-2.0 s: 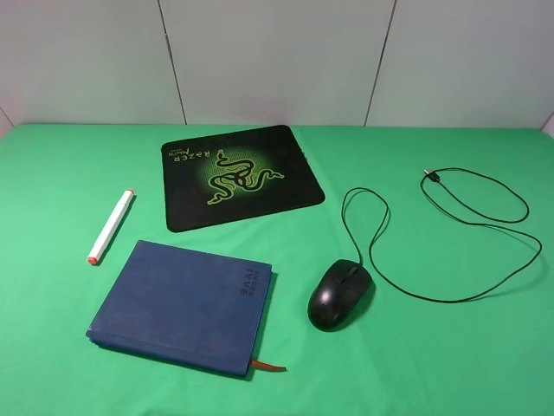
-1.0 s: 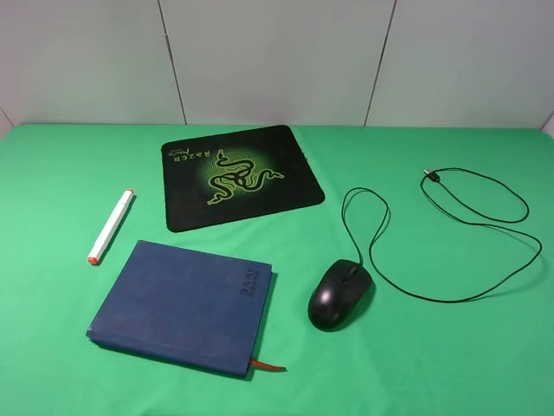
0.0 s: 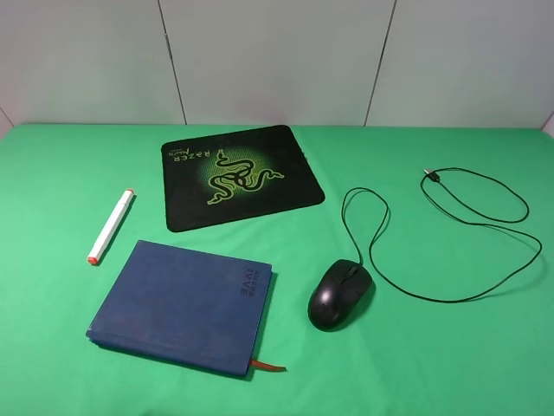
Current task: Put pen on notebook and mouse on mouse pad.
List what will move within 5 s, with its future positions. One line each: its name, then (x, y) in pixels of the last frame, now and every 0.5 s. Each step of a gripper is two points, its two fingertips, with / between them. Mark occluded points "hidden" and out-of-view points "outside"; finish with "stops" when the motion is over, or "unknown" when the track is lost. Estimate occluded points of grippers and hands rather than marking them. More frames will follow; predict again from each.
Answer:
white marker pen with red ends: (111, 226) (111, 226) (111, 226) (111, 226) (111, 226) (111, 226) (111, 226) (116, 225) (114, 219) (96, 193) (85, 194)
left gripper: outside outside (0, 191)/(29, 197) (26, 201)/(66, 207) (60, 215)/(115, 221) (84, 225)/(146, 230) (91, 229)/(146, 231) (110, 228)/(128, 231) (107, 223)/(123, 225) (87, 195)/(105, 198) (76, 196)/(96, 201)

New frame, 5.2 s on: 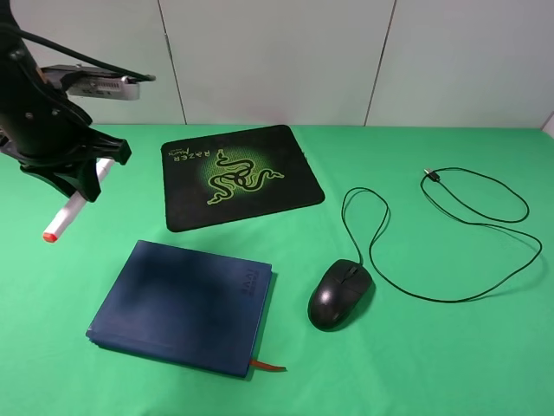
white marker pen with red ends: (82, 194) (123, 217) (149, 260) (154, 285) (156, 307) (175, 292) (181, 285) stops
left gripper: (73, 197)/(93, 202) (114, 218)/(133, 225) (141, 261)/(158, 270) (147, 286)/(162, 295) (149, 307)/(163, 318) (169, 291)/(181, 303) (174, 285)/(187, 298) (165, 272)/(199, 314) (151, 241)/(195, 291) (137, 207)/(187, 256) (76, 186)/(142, 239)

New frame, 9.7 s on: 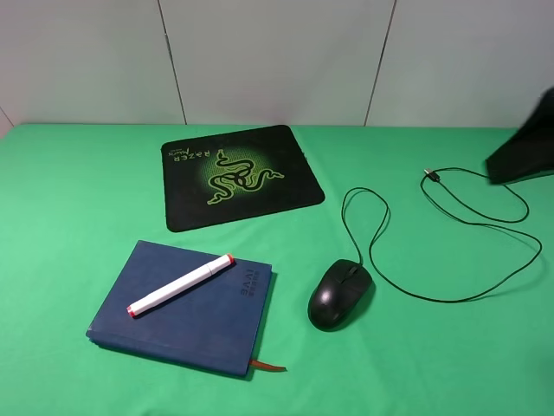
black wired mouse: (339, 295) (339, 295) (339, 295) (339, 295) (339, 295) (339, 295) (339, 295) (341, 296) (344, 293) (347, 290) (345, 261)
right gripper: (488, 173)/(552, 195) (390, 203)/(473, 217) (338, 227)/(426, 239) (324, 246)/(406, 261) (309, 264)/(386, 283) (318, 266)/(391, 285) (313, 287)/(382, 303) (318, 288)/(370, 302) (319, 286)/(371, 294) (321, 283)/(372, 286) (316, 258)/(368, 253)

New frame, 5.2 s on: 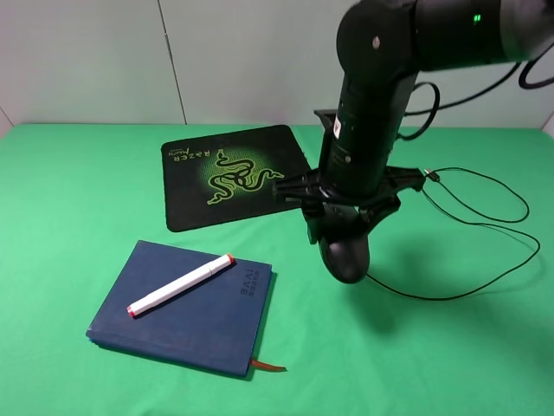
black wired mouse: (342, 243) (309, 203) (289, 162) (254, 142) (243, 152) (246, 166) (245, 171) (244, 177) stops
right gripper: (313, 243)/(364, 234) (280, 204)/(330, 191) (255, 160)/(309, 147) (224, 144)/(272, 127) (219, 153)/(259, 140) (227, 167)/(261, 158) (222, 171)/(262, 162) (216, 175)/(263, 166) (213, 172)/(264, 161) (220, 148)/(273, 133) (245, 118)/(306, 101)

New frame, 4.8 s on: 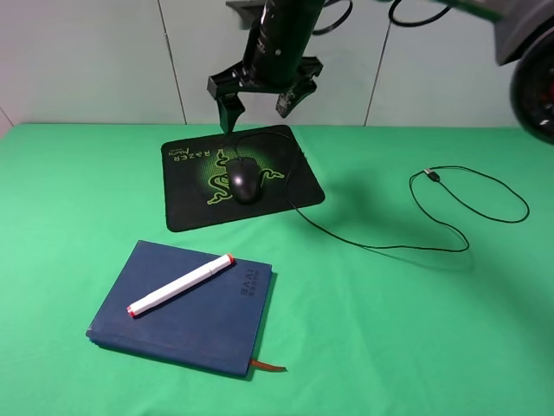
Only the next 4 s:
right gripper: (227, 133)/(283, 116) (265, 102)/(330, 84) (304, 71)/(377, 52) (411, 153)/(526, 127) (529, 268)/(552, 266) outside outside outside outside

